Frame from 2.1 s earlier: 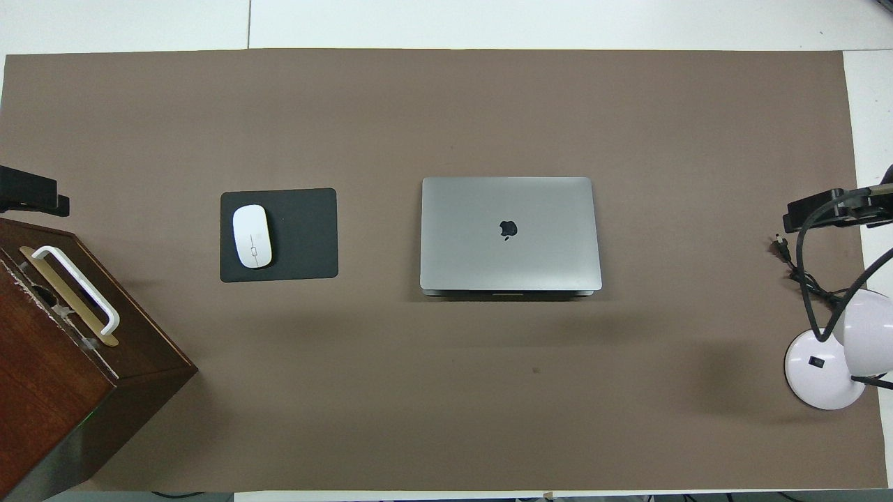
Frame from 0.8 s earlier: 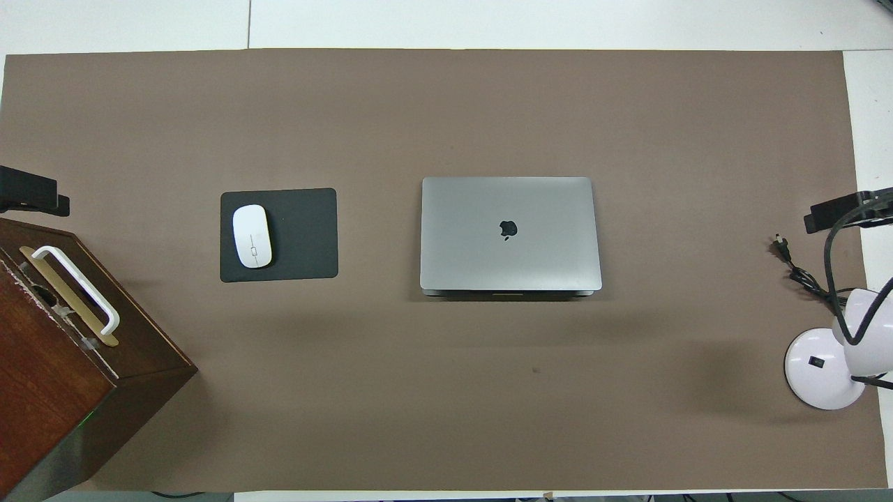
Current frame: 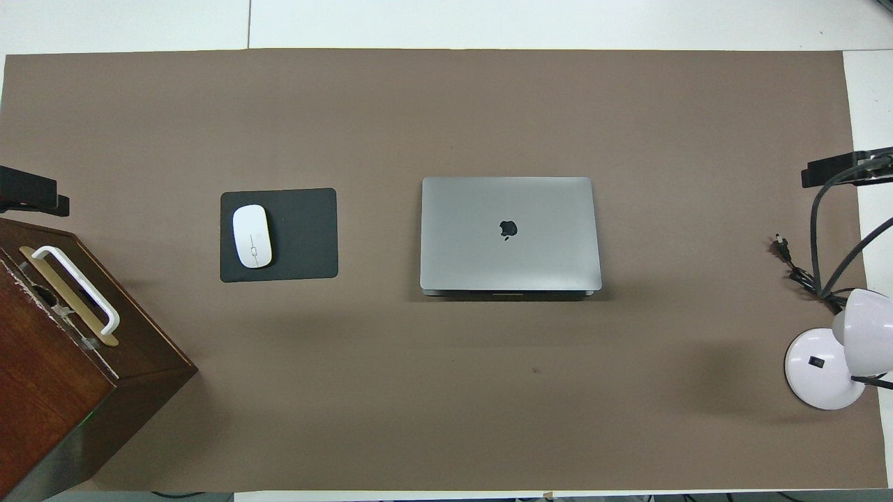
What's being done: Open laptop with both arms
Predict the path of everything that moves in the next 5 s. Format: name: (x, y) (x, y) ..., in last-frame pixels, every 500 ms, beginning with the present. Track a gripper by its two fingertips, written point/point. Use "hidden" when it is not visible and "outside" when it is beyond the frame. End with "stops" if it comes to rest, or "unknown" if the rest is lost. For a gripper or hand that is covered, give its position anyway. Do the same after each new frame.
robot's left gripper: (59, 206)/outside (66, 205)/outside (61, 209)/outside (30, 195)/(28, 196) (88, 196)/(87, 196) (183, 222)/(182, 222) (257, 258)/(256, 258) (342, 291)/(342, 291) (386, 294)/(386, 294) (407, 298)/(406, 298) (418, 305)/(418, 305)
robot's right gripper: (887, 170)/(810, 176) (835, 134)/(768, 136) (770, 158)/(722, 152) (707, 180)/(675, 161) (626, 201)/(606, 174) (576, 224)/(554, 195) (573, 240)/(556, 207) (562, 270)/(543, 237) (545, 300)/(527, 266) (548, 313)/(531, 277) (551, 316)/(533, 281)

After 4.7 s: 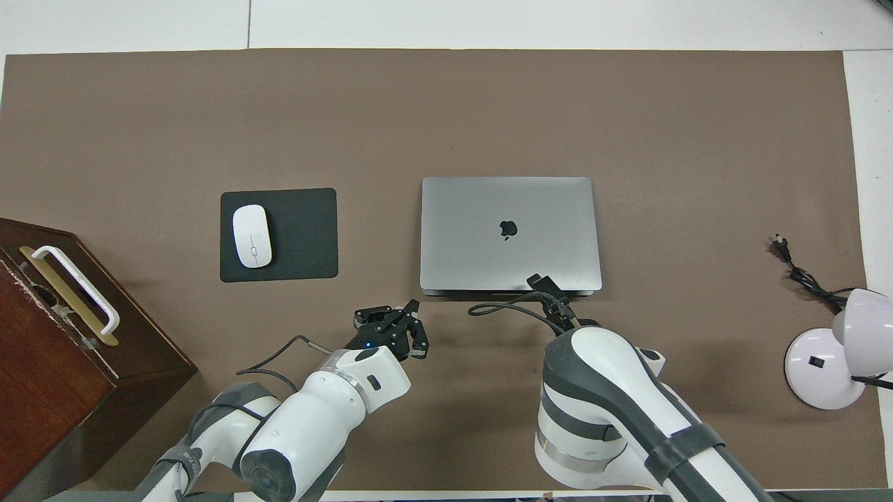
silver laptop: (511, 236) (511, 236) (511, 236) (511, 236) (511, 236) (511, 236) (511, 236) (512, 236) (515, 234) (515, 227) (515, 212)
robot's left gripper: (416, 303)/(416, 303) (422, 300)/(421, 300) (424, 289)/(423, 289) (426, 282)/(426, 282) (426, 279)/(425, 279) (426, 279)/(425, 279) (425, 272)/(425, 271) stops
robot's right gripper: (549, 315)/(532, 279) (552, 316)/(535, 280) (561, 311)/(544, 275) (560, 312)/(543, 277) (553, 311)/(535, 277) (539, 294)/(521, 260) (524, 277)/(507, 242) (511, 263)/(494, 227) (504, 216)/(487, 179) (518, 170)/(504, 131) (530, 140)/(516, 102)

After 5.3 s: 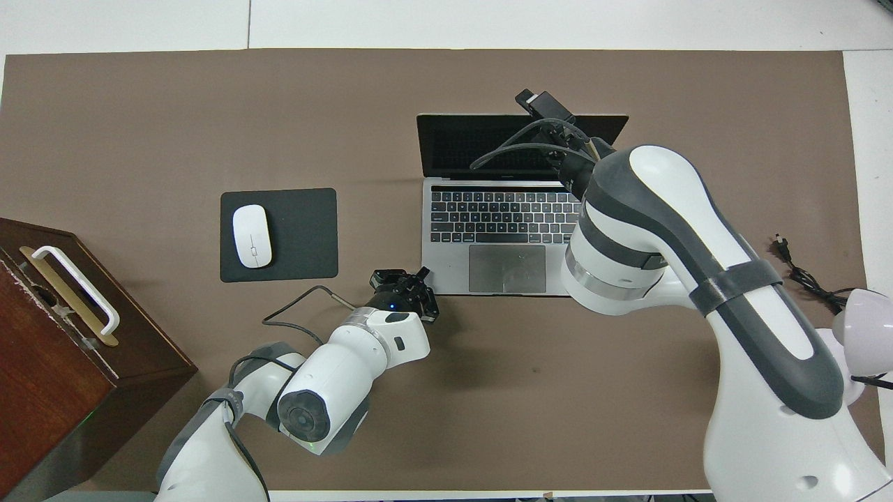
robot's left gripper: (426, 270)/(425, 270) (426, 270)/(425, 270) (425, 270)/(425, 269) (420, 261)/(419, 260) (409, 255)/(408, 255) (374, 249)/(374, 249) (340, 237)/(340, 237) (299, 228)/(276, 221) (247, 234)/(188, 225) (146, 230)/(79, 230) (84, 231)/(7, 233)
robot's right gripper: (536, 135)/(521, 96) (522, 105)/(500, 68) (471, 81)/(449, 28) (488, 56)/(451, 10) (532, 30)/outside (617, 47)/(568, 21) (775, 98)/(707, 99) (868, 203)/(789, 199) (857, 234)/(781, 230) (887, 214)/(806, 222) (887, 211)/(805, 220)

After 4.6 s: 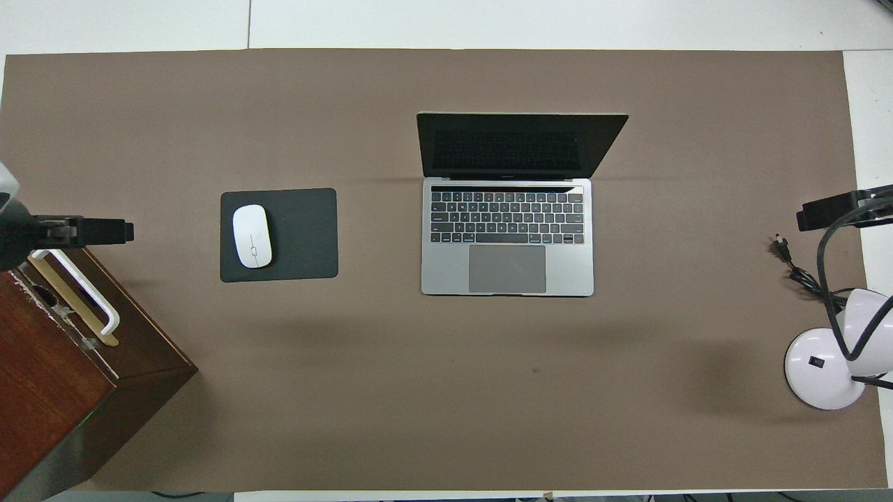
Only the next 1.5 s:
robot's left gripper: (123, 230)/(54, 232) (69, 223)/outside (54, 211)/outside (67, 212)/outside
robot's right gripper: (888, 211)/(806, 220) (886, 211)/(805, 220) outside/(813, 228) (892, 231)/(812, 239)

